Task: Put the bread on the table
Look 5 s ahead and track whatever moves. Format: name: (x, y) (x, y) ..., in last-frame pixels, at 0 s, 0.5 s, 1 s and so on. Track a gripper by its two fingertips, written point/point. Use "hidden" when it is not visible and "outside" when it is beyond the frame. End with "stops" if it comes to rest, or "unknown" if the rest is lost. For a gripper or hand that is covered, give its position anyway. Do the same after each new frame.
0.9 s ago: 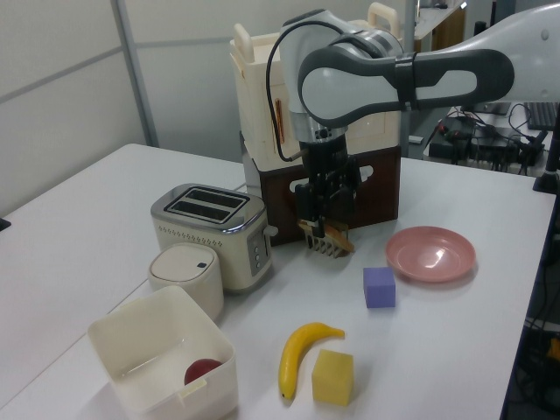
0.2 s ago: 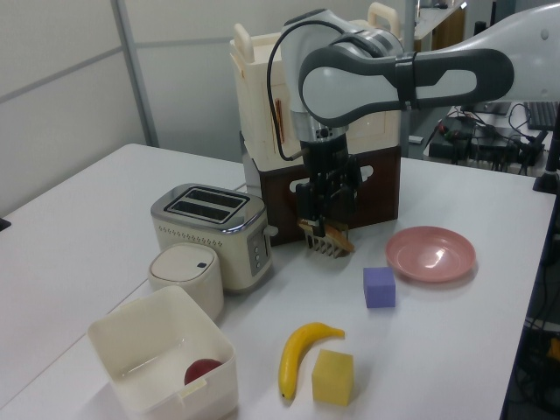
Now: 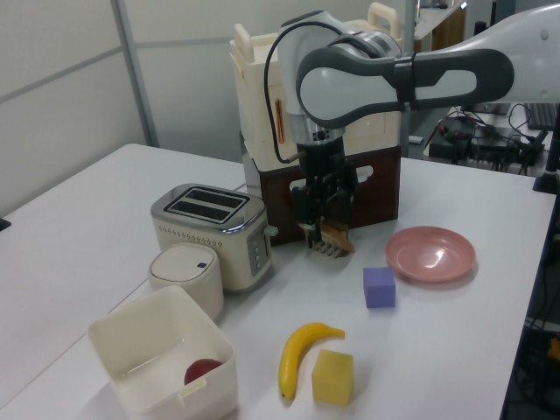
gripper: (347, 217)/(318, 240) (319, 281)/(290, 313) (296, 418)/outside outside outside outside (318, 338)/(311, 350) (319, 363)/(293, 411) outside outside outside

